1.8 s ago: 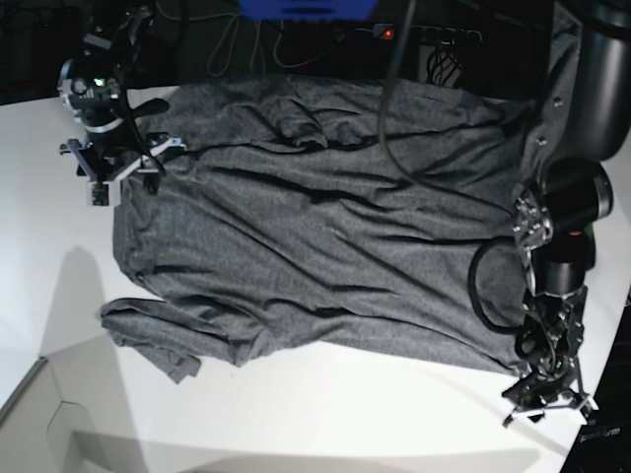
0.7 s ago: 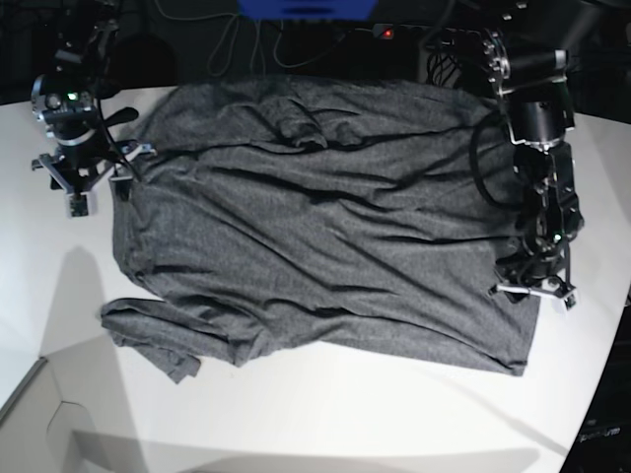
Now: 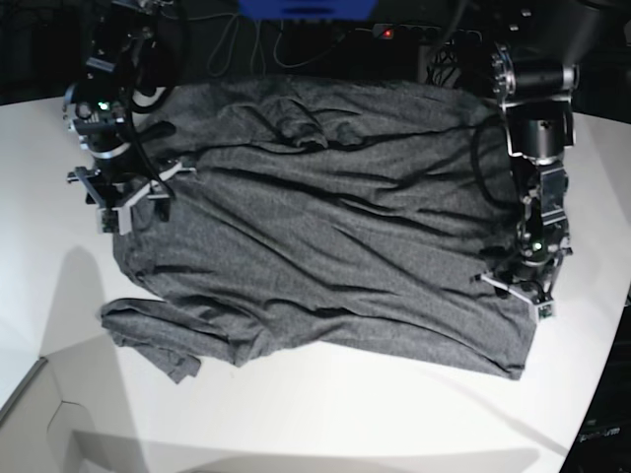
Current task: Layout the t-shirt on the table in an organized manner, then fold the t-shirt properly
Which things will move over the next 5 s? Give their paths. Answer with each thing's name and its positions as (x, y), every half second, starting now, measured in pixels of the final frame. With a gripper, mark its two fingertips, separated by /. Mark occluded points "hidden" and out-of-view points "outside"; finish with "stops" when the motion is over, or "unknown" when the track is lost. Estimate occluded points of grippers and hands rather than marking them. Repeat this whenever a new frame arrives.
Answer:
gray long-sleeve t-shirt: (328, 221) (329, 221) (341, 218) (350, 215) (357, 214) (357, 214) (358, 213) (360, 208) (364, 200) (368, 197) (369, 196)
robot's left gripper: (516, 282)/(497, 287) (521, 269)/(503, 272) (531, 266)/(513, 269) (539, 263)/(520, 266) (547, 270)/(528, 271) (541, 278)/(522, 280) (539, 262)/(520, 265) (546, 259)/(528, 262) (558, 251)/(539, 253) (562, 282)/(542, 284) (520, 295)/(499, 296)
robot's right gripper: (162, 215)/(131, 216) (189, 268)/(161, 267) (216, 224)/(188, 229) (235, 176)/(206, 186) (209, 209)/(177, 220) (215, 277)/(186, 285) (222, 275)/(199, 280) (198, 270)/(196, 270) (195, 232)/(192, 233) (231, 178)/(228, 179) (239, 163)/(221, 171)

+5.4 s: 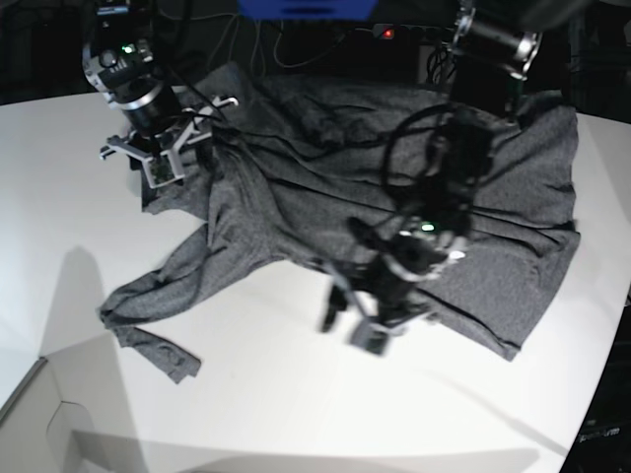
gray long-sleeve t-shirt: (371, 196) (371, 196) (373, 197) (375, 199) (374, 200) (374, 202) (373, 204) (372, 205) (372, 205) (375, 207) (379, 209)
robot's left gripper: (359, 335)/(335, 324) (229, 273)/(213, 256) (281, 294)/(263, 280) (394, 321)/(372, 315) (245, 341)/(225, 328) (301, 324)/(282, 315) (378, 335)/(358, 327) (458, 347)/(438, 352) (338, 369)/(317, 361) (375, 346)/(355, 340) (494, 345)/(476, 350)
robot's right gripper: (212, 169)/(186, 178) (199, 158)/(173, 167) (201, 152)/(175, 160) (203, 155)/(178, 163) (218, 151)/(193, 160) (221, 145)/(195, 154) (223, 147)/(198, 156) stops

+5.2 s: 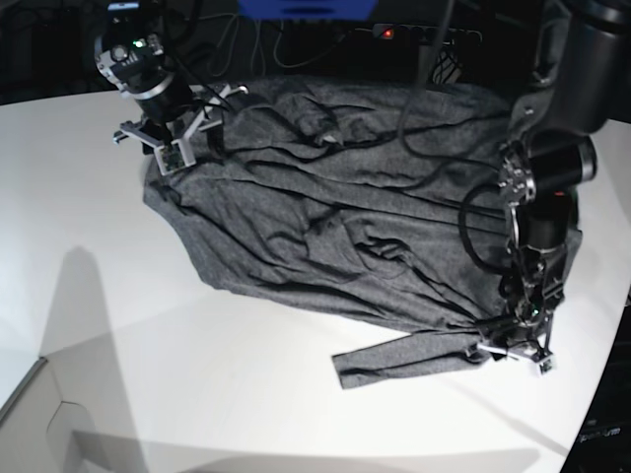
gray long-sleeve t-shirt: (381, 210) (381, 210) (381, 210) (385, 209) (393, 210) (380, 213) (352, 219) stops
robot's left gripper: (509, 346)/(491, 355) (423, 405)/(401, 404) (415, 367)/(395, 363) (491, 332)/(471, 333) (489, 335)/(470, 338) (506, 340)/(486, 345) (488, 357)/(468, 363) (400, 363)/(379, 365) (471, 339)/(452, 344) (457, 351)/(438, 356) (446, 363)/(427, 368)
robot's right gripper: (222, 151)/(196, 160) (222, 150)/(196, 158) (220, 143)/(195, 152) (220, 147)/(195, 156) (273, 237)/(248, 248) (271, 269)/(250, 277) (154, 252)/(132, 250) (141, 259)/(117, 258) (146, 245)/(121, 244) (166, 247)/(141, 247) (160, 240)/(135, 241)

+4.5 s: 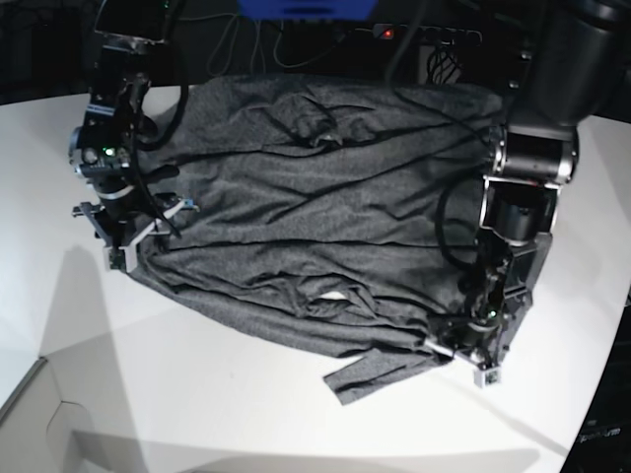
gray long-sleeve t-shirt: (350, 219) (350, 219) (350, 219) (350, 219) (350, 219) (357, 220) (359, 212) (359, 210) (339, 215) (316, 221) (312, 221)
robot's left gripper: (457, 351)/(438, 356) (446, 363)/(427, 368) (450, 364)/(431, 369) (454, 350)/(435, 356) (444, 351)/(441, 351) (454, 412)/(454, 413) (474, 348)/(474, 348) (483, 346)/(455, 354) (526, 259)/(501, 269) (525, 266)/(500, 275) (465, 320)/(440, 327)
robot's right gripper: (166, 247)/(141, 247) (160, 240)/(135, 241) (160, 240)/(136, 241) (160, 240)/(136, 240) (161, 235)/(136, 236) (160, 234)/(136, 235) (163, 235)/(138, 235) (170, 261)/(145, 262) (222, 289)/(200, 293) (113, 298)/(94, 291) (116, 306)/(94, 299)

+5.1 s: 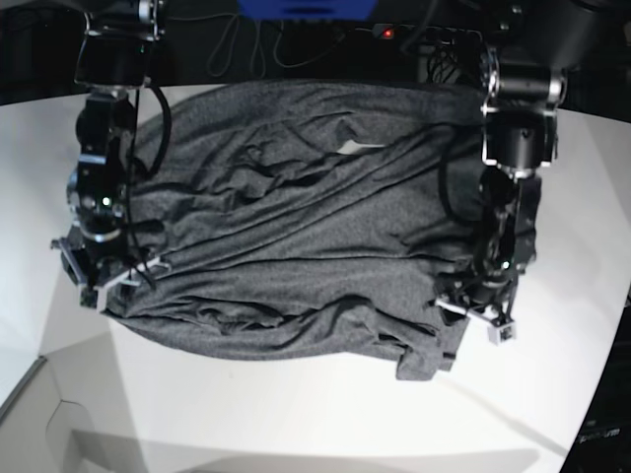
gray long-sleeve t-shirt: (312, 221) (308, 221) (304, 221) (300, 221) (300, 221) (300, 221) (300, 221) (302, 233) (302, 236) (303, 235) (312, 235)
robot's left gripper: (467, 313)/(442, 321) (517, 316)/(495, 327) (455, 376)/(428, 383) (409, 352)/(382, 351) (448, 334)/(422, 335) (426, 338)/(399, 341) (408, 343)/(406, 344) (416, 454)/(416, 454) (442, 394)/(417, 397) (441, 333)/(417, 336) (497, 323)/(473, 327)
robot's right gripper: (125, 299)/(102, 294) (150, 253)/(126, 250) (155, 253)/(131, 251) (155, 253)/(130, 250) (155, 253)/(131, 251) (155, 248)/(131, 246) (156, 244)/(132, 242) (156, 236)/(132, 234) (156, 228)/(132, 227) (149, 240)/(125, 239) (151, 236)/(127, 234)

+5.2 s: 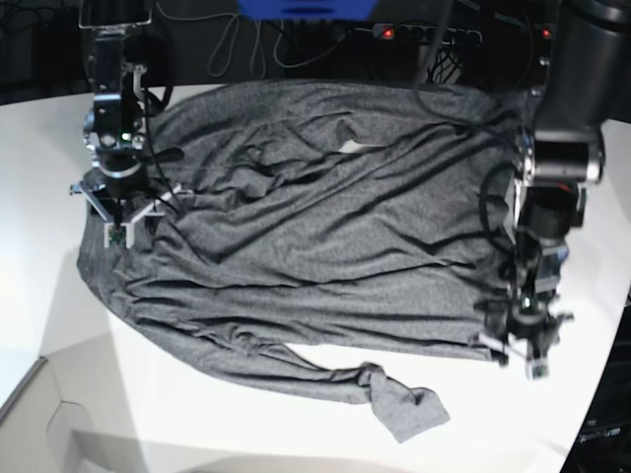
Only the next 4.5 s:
gray long-sleeve t-shirt: (315, 235) (315, 235) (315, 235) (316, 237) (321, 246) (323, 250) (323, 251) (321, 253) (325, 255) (327, 256)
robot's left gripper: (521, 352)/(497, 357) (496, 343)/(474, 349) (480, 327)/(456, 332) (476, 224)/(454, 230) (508, 251)/(488, 259) (508, 283)/(487, 291) (492, 321)/(470, 331) (475, 277)/(451, 283) (483, 227)/(461, 234) (517, 247)/(496, 254)
robot's right gripper: (152, 232)/(128, 231) (138, 230)/(135, 230) (176, 213)/(175, 213) (179, 213)/(178, 214) (148, 243)/(147, 243) (142, 265)/(141, 265) (177, 296)/(177, 296) (164, 333)/(163, 333) (124, 355)/(123, 355) (178, 297)/(177, 297)

